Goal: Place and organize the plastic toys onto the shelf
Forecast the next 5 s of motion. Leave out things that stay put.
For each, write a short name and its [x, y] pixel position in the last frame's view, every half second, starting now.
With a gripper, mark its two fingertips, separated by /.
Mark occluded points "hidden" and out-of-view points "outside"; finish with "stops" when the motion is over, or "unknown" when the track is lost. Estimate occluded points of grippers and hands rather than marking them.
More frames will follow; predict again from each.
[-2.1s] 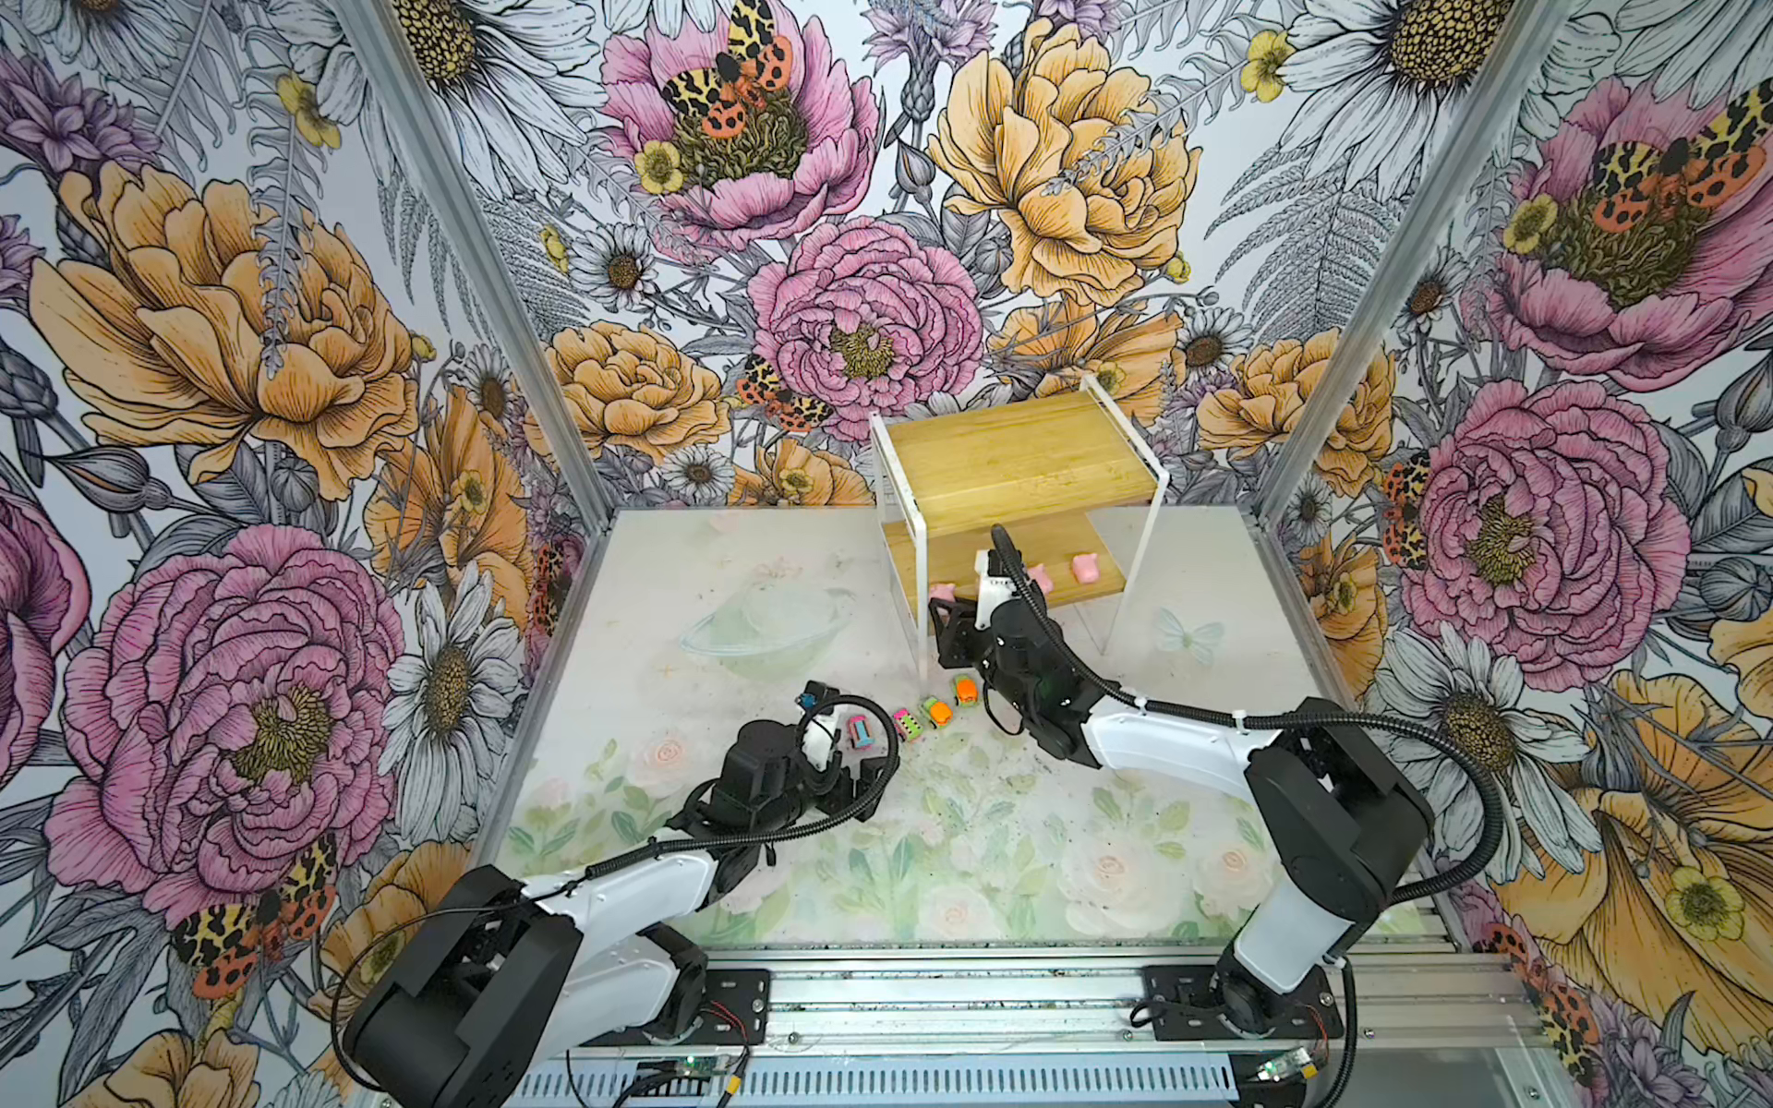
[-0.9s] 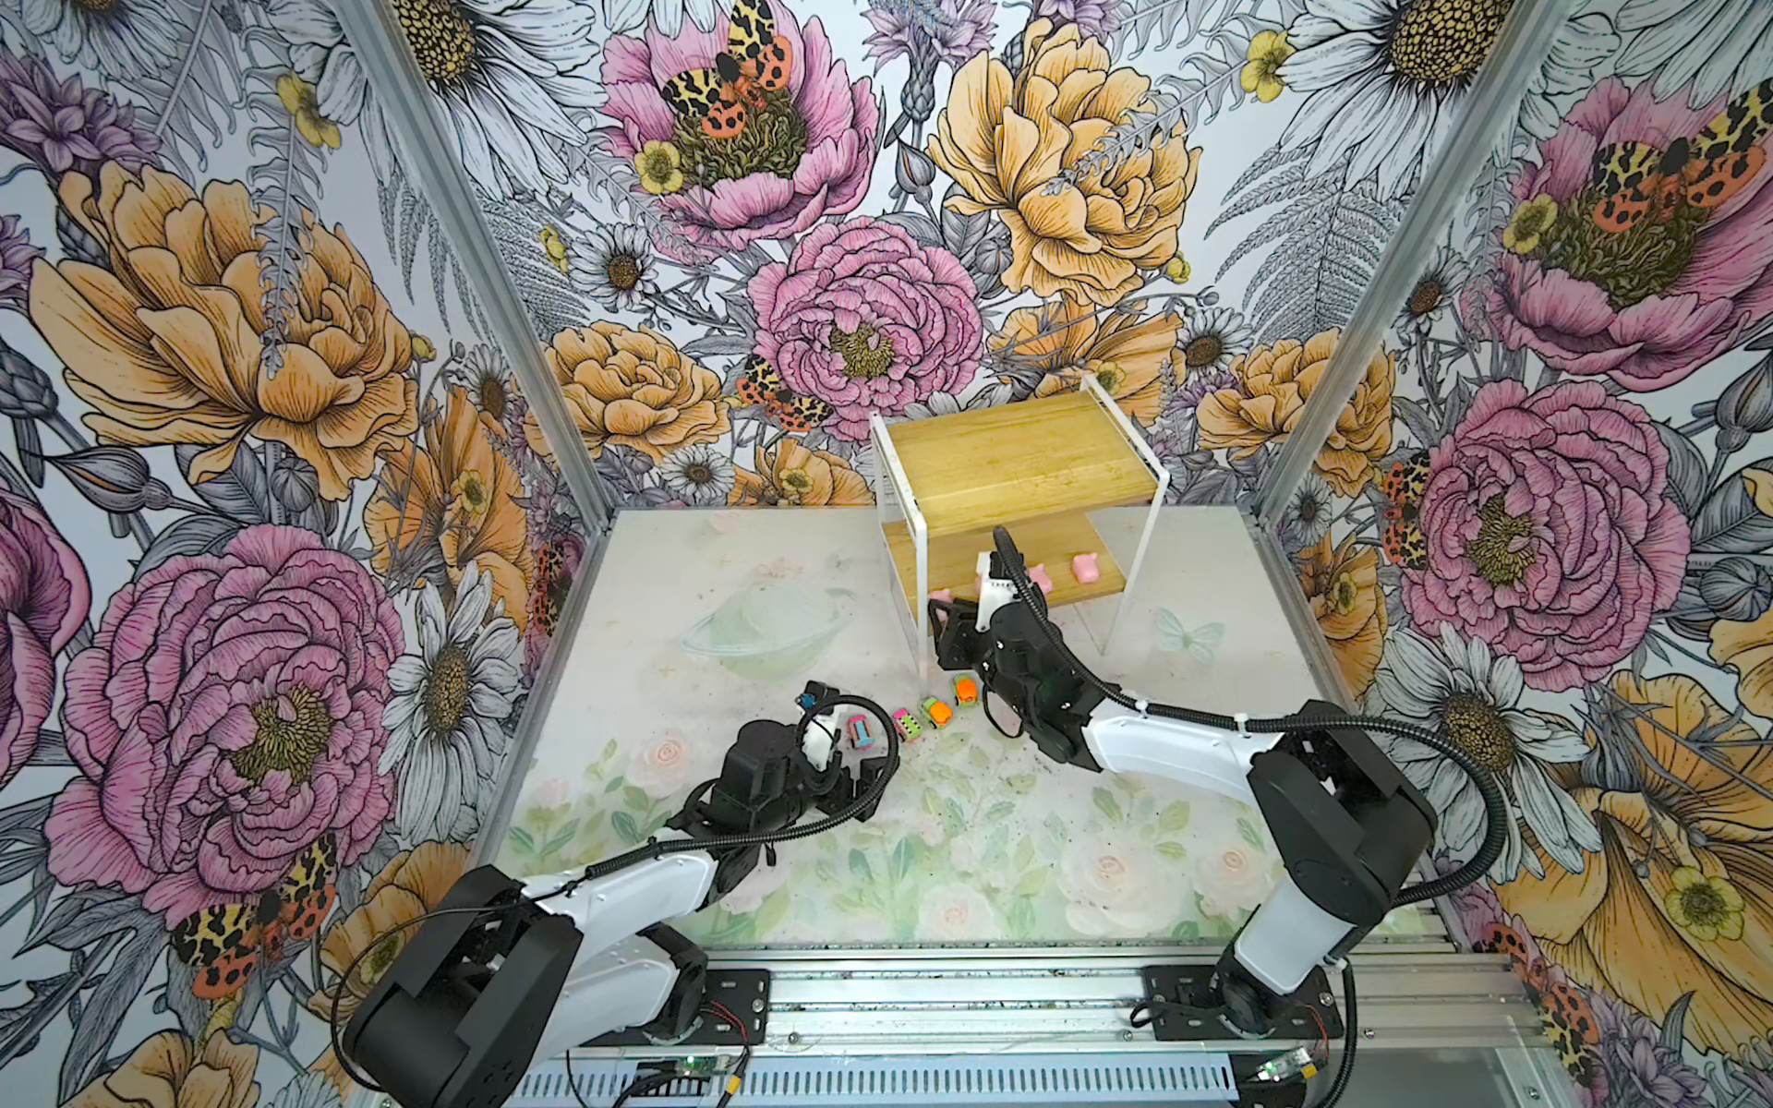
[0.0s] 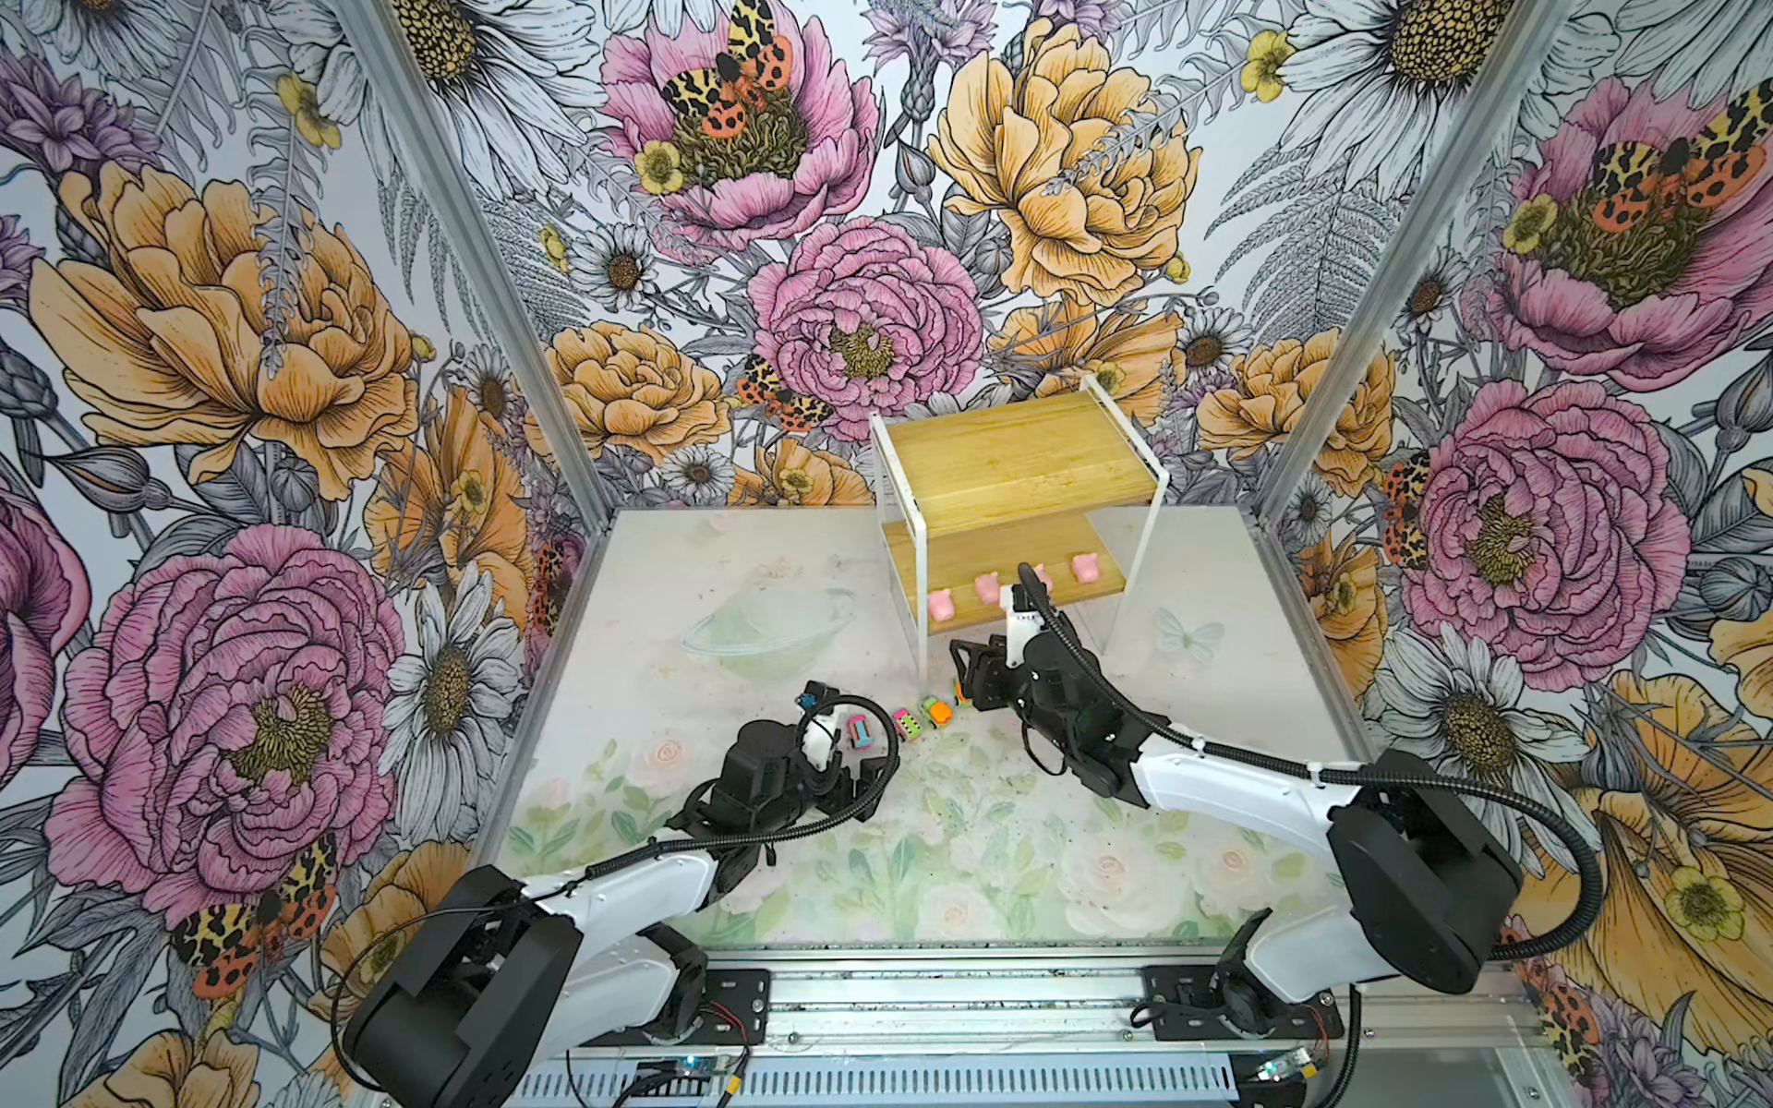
green and orange toy truck: [964, 690] [964, 690] [964, 690] [964, 690] [964, 690] [964, 688] [973, 686] [988, 685] [1003, 684] [1042, 604] [1082, 524]
right gripper: [950, 645]/[986, 640] [978, 737]/[1014, 723] [972, 717]/[1006, 704] [959, 702]/[992, 690] [951, 692]/[984, 681] [952, 690]/[980, 679] [962, 689]/[987, 678] [977, 688]/[1002, 677] [992, 687]/[1017, 676] [1032, 608]/[1056, 595] [1073, 529]/[1096, 514]

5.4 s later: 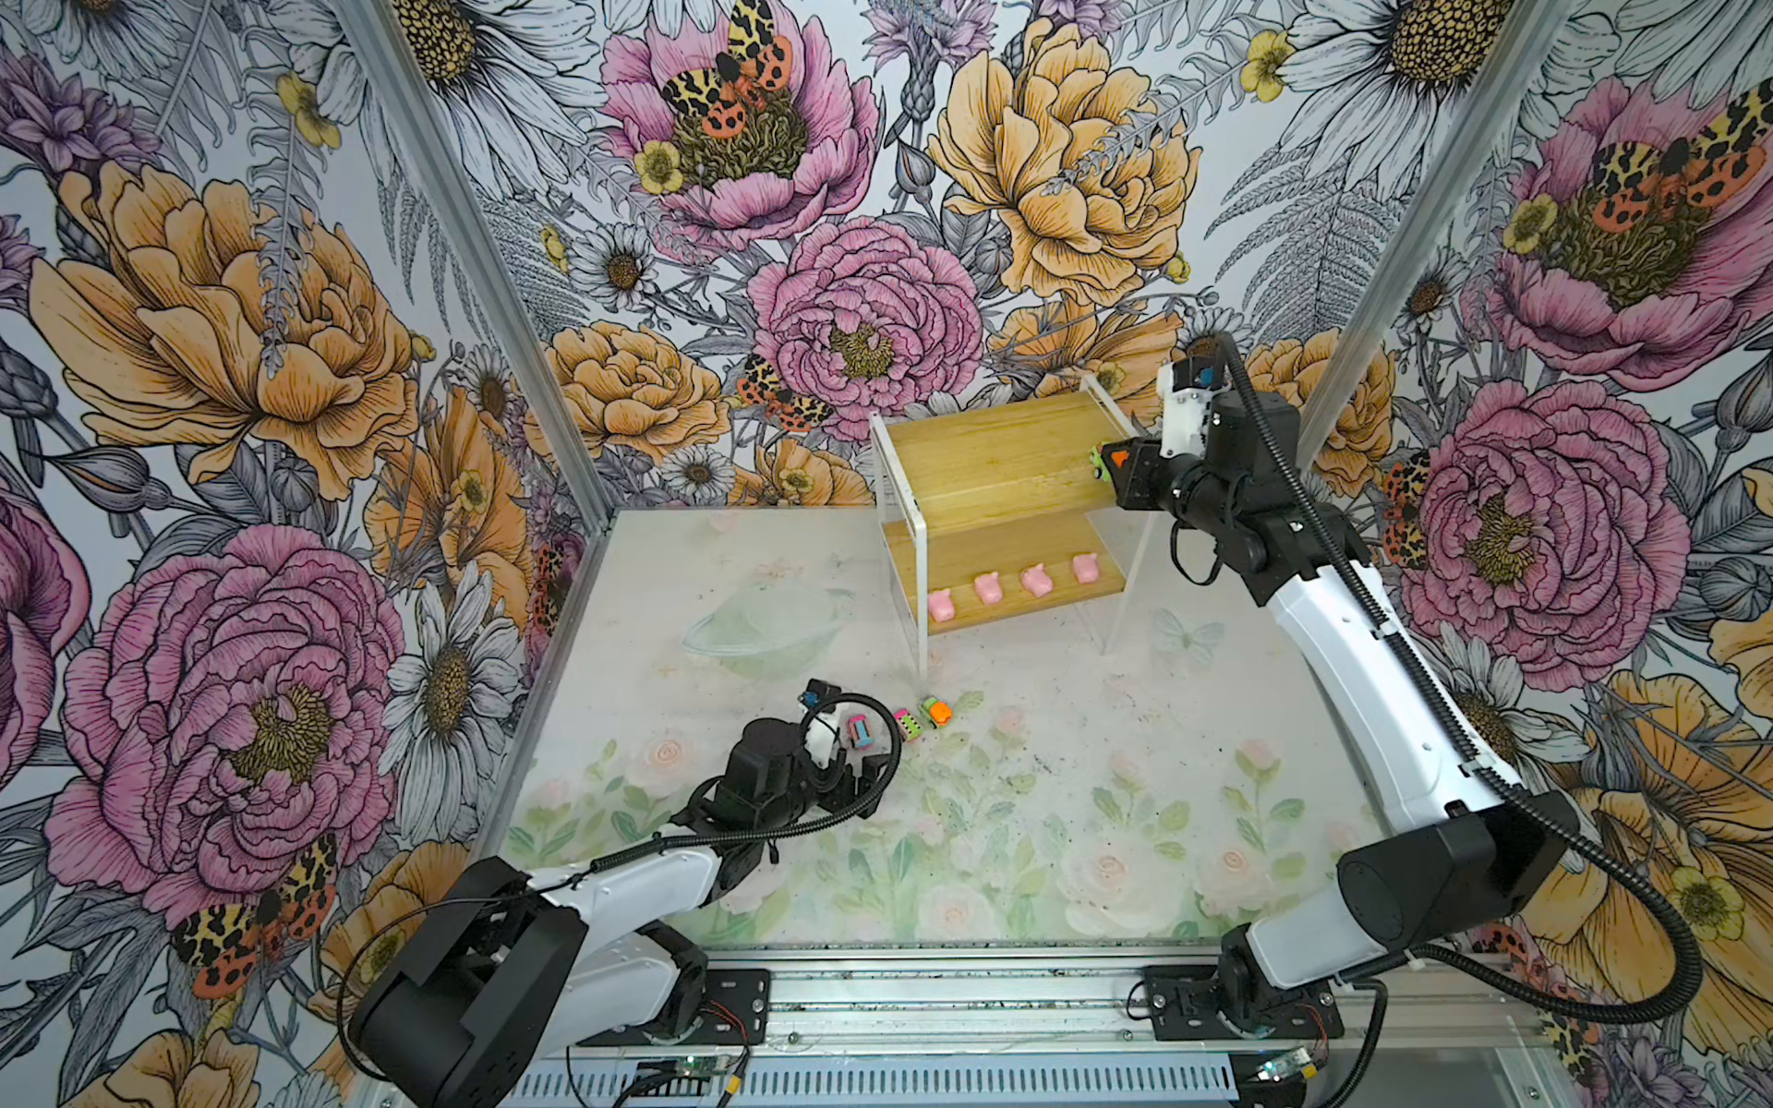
right gripper: [1105, 465]/[1127, 449] [1106, 465]/[1126, 449] [1101, 463]/[1127, 448] [1094, 460]/[1130, 446] [1059, 577]/[1097, 561] [1015, 706]/[1052, 688] [984, 738]/[1017, 717] [951, 726]/[982, 704] [930, 720]/[961, 698] stops

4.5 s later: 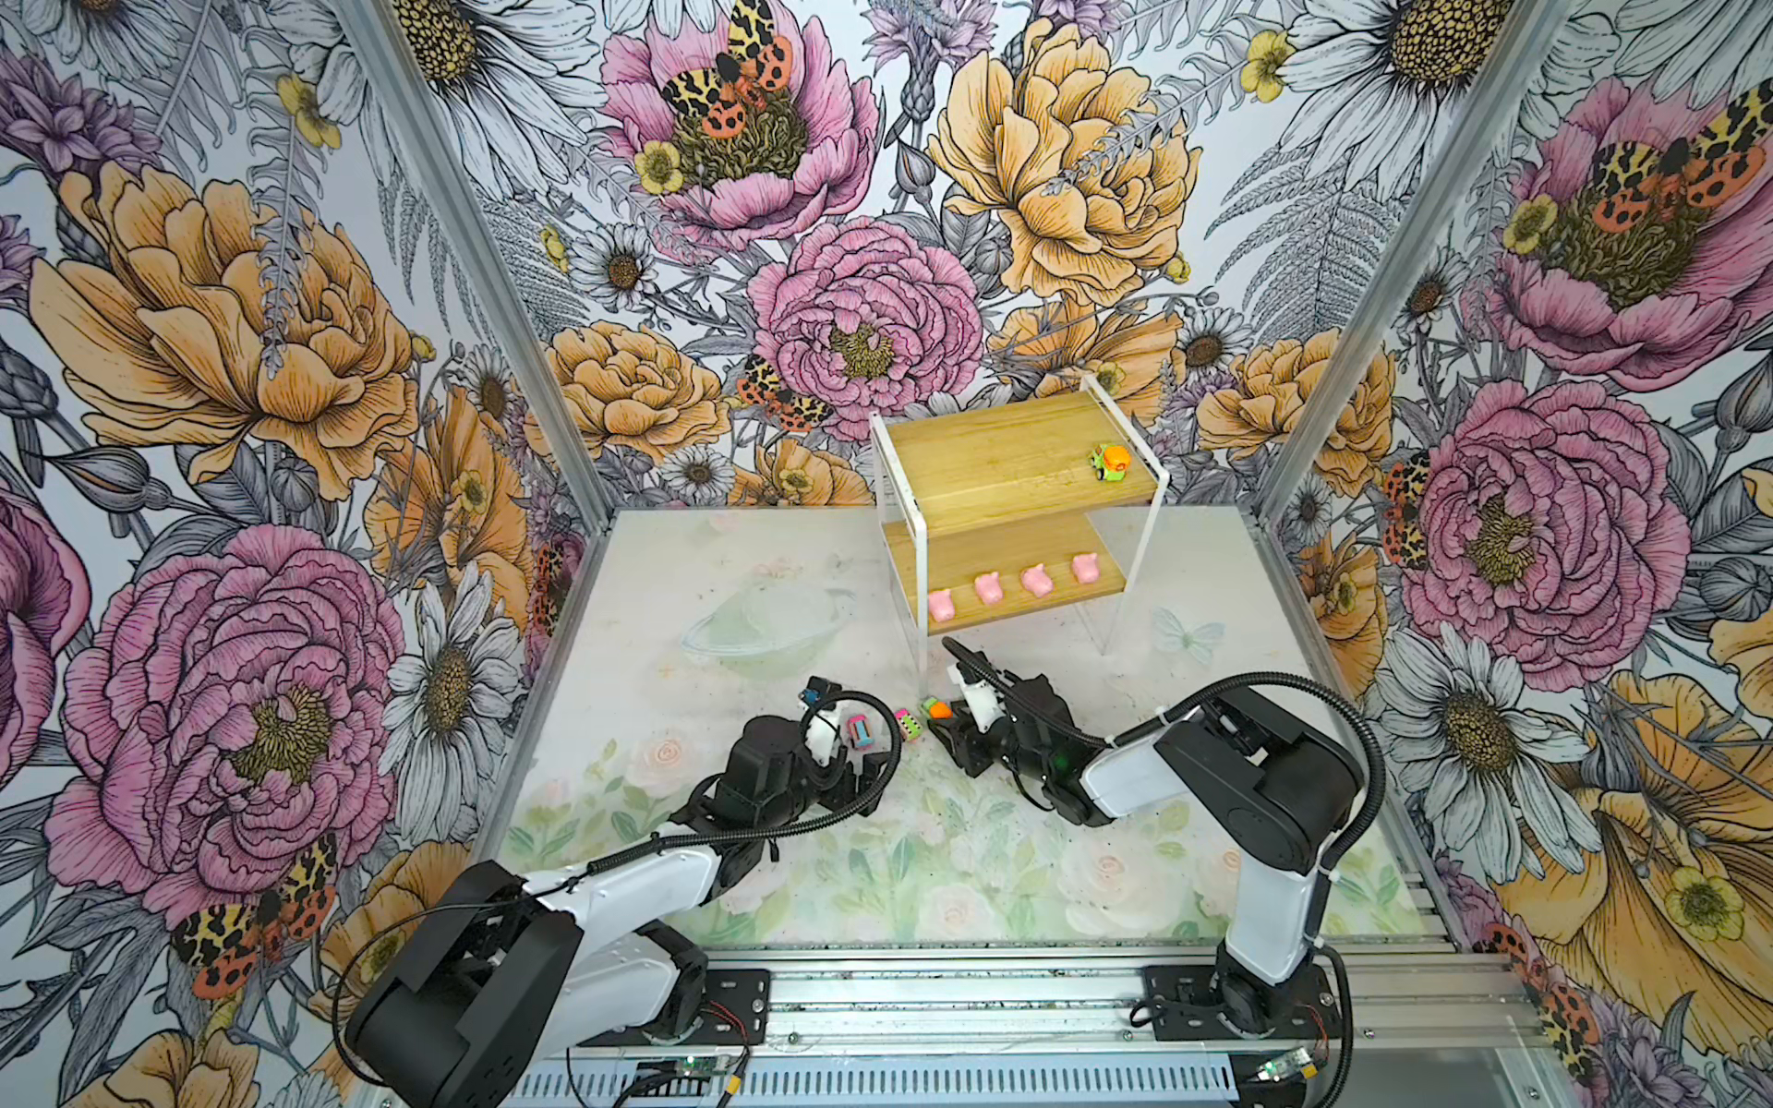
orange toy car with green wheels: [936, 712] [935, 710] [961, 671] [1013, 599] [1060, 504] [1069, 453] [1064, 465] stops
right gripper: [925, 720]/[956, 698] [927, 718]/[950, 700] [955, 679]/[976, 664] [1007, 607]/[1028, 595] [1051, 512]/[1076, 499] [1060, 458]/[1083, 447] [1056, 467]/[1078, 456] [1055, 468]/[1078, 457] [1050, 473]/[1073, 460] [1039, 472]/[1074, 458] [1027, 576]/[1066, 557]

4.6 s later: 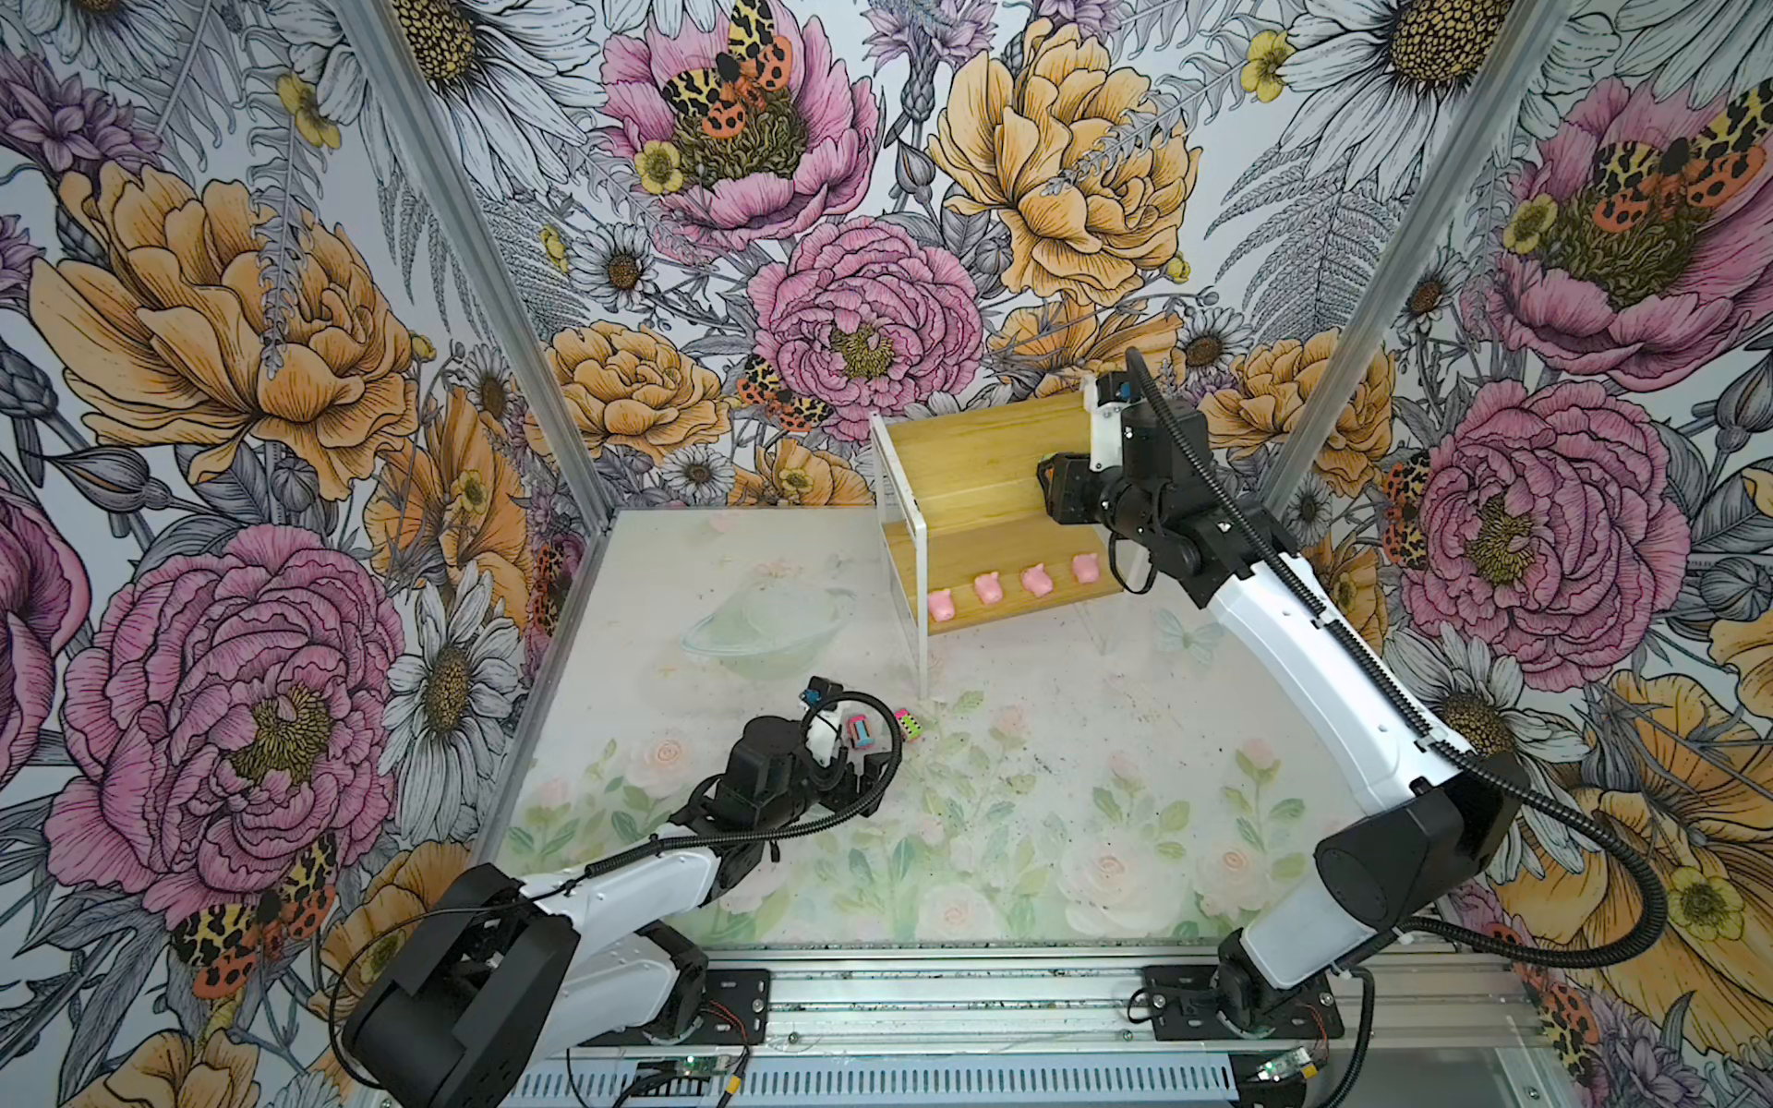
right gripper: [1036, 471]/[1075, 457] [1024, 614]/[1063, 594] [1005, 733]/[1043, 708] [959, 756]/[993, 731] [913, 745]/[947, 720] [901, 743]/[932, 720] [893, 740]/[924, 718] [888, 733]/[920, 711] stops

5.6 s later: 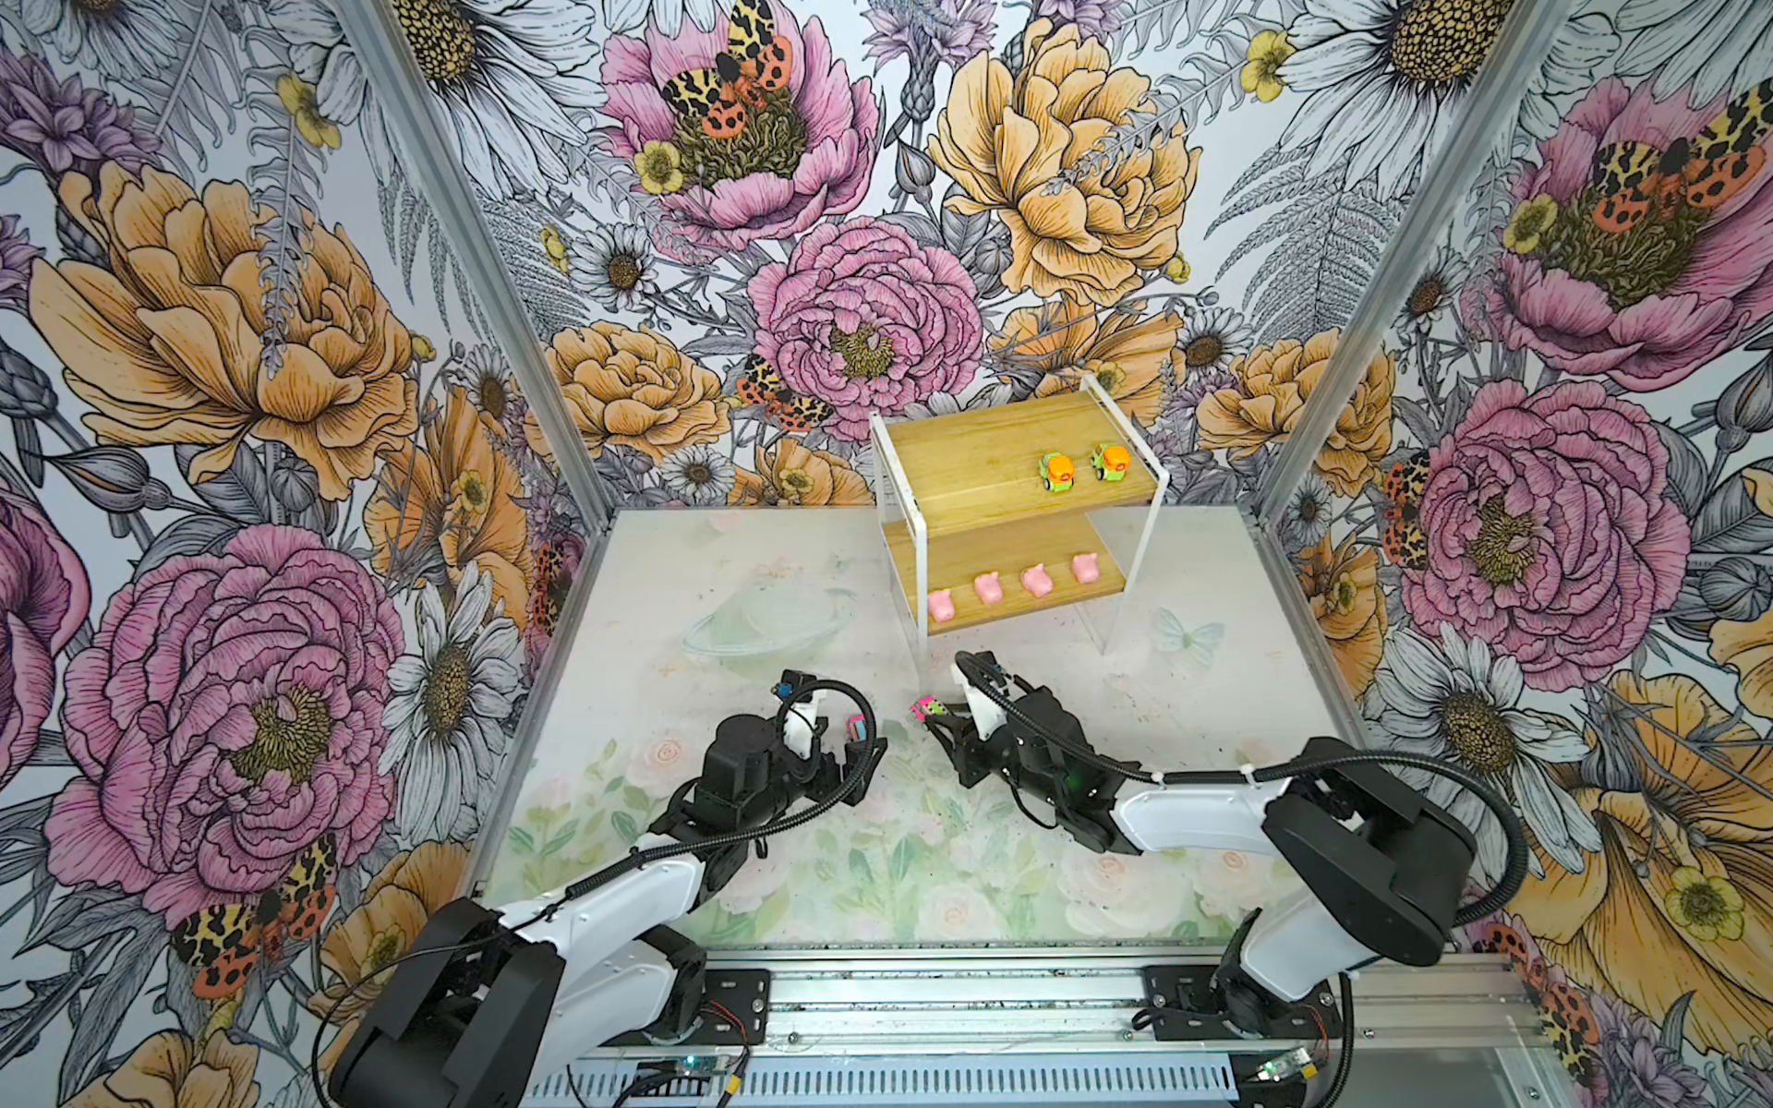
pink and green toy car: [928, 709] [994, 634] [1036, 468] [1008, 460] [1007, 469] stops
left gripper: [884, 740]/[845, 740] [884, 740]/[845, 740] [884, 737]/[845, 740] [881, 737]/[845, 740] [881, 737]/[845, 740] [881, 737]/[845, 740] [881, 737]/[845, 740] [879, 738]/[841, 740] [874, 737]/[834, 738] [861, 723]/[820, 729] [851, 724]/[811, 728]
right gripper: [922, 720]/[945, 706] [989, 645]/[1011, 634] [1025, 479]/[1050, 471] [1000, 465]/[1022, 457] [999, 473]/[1019, 464] [992, 476]/[1019, 467] [983, 476]/[1022, 465] [987, 554]/[1027, 540] [982, 668]/[1023, 651] [911, 758]/[950, 736] [859, 738]/[898, 717]

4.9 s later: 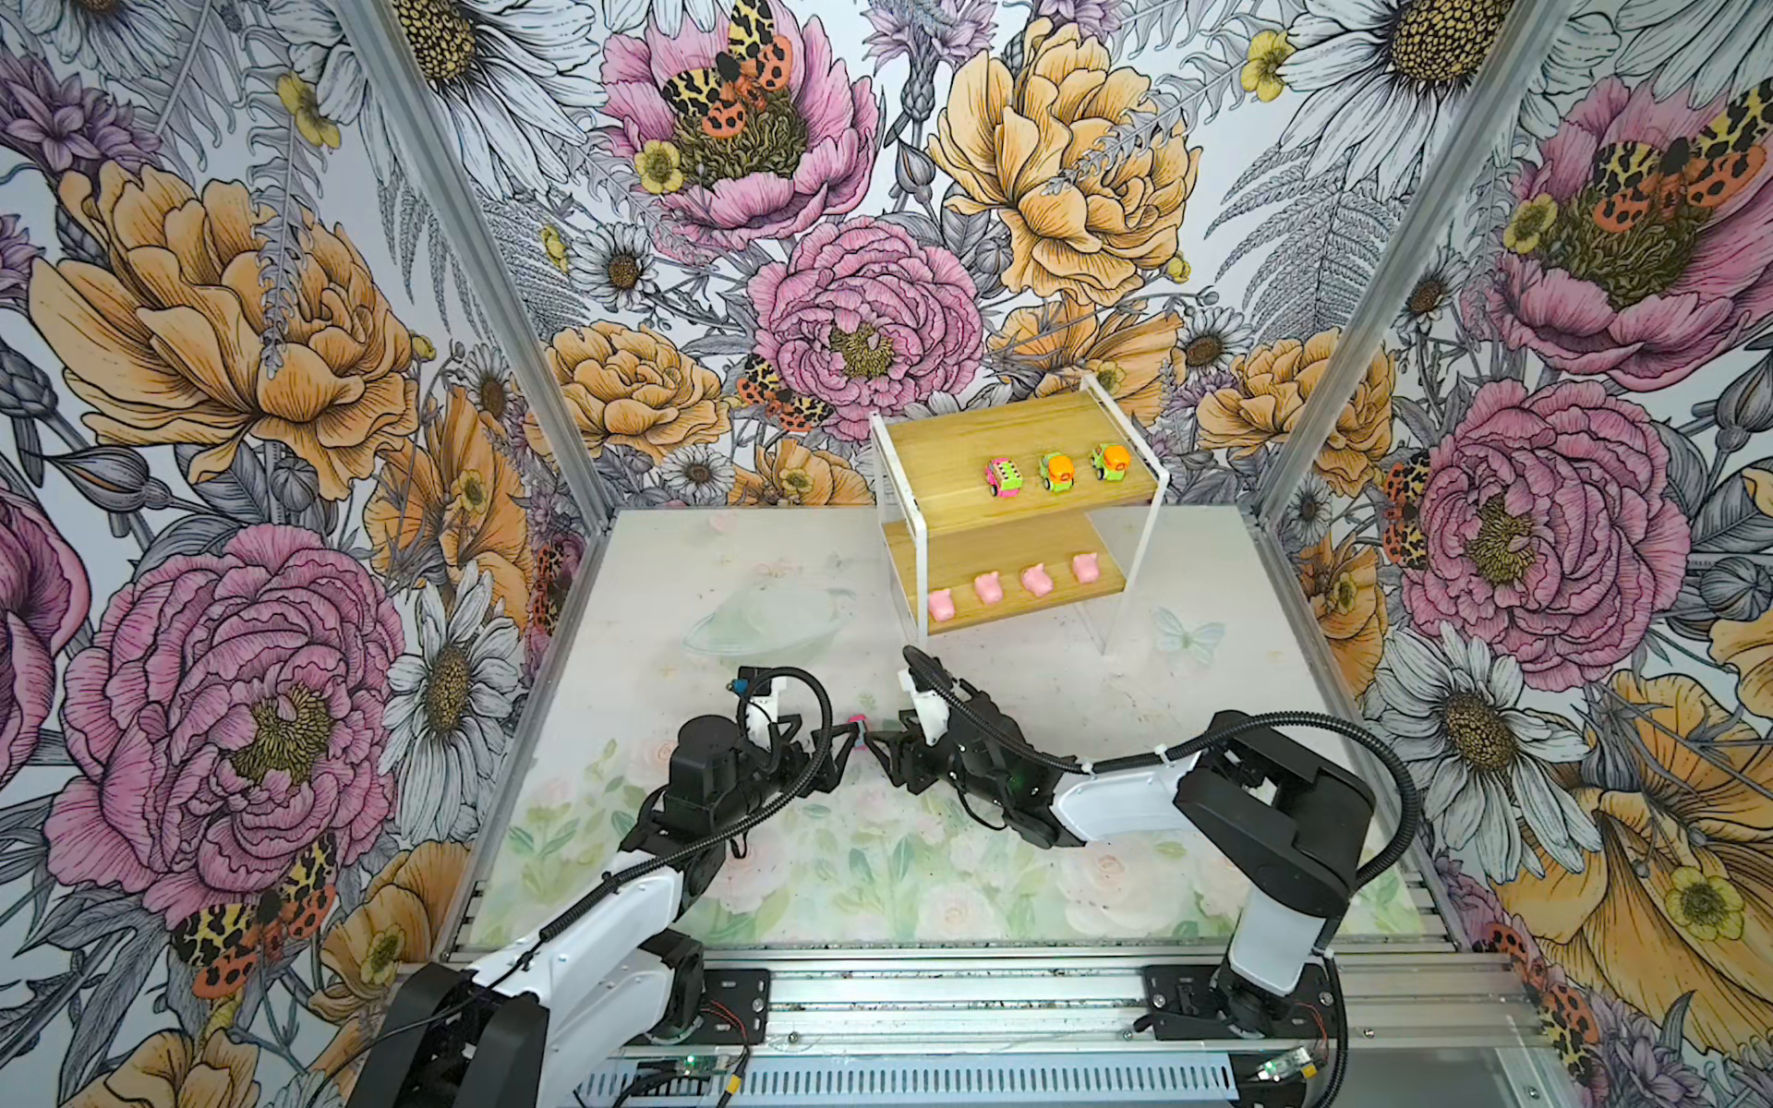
pink and blue toy car: [859, 731] [859, 731] [859, 731] [859, 730] [859, 729] [857, 727] [869, 728] [913, 657] [980, 483] [965, 467] [956, 474]
right gripper: [864, 737]/[903, 715] [845, 742]/[884, 723] [842, 742]/[881, 720] [846, 741]/[879, 720] [848, 737]/[873, 720] [852, 736]/[872, 721] [865, 736]/[885, 720] [907, 666]/[929, 653] [974, 494]/[997, 485] [955, 476]/[979, 465] [945, 482]/[970, 471]

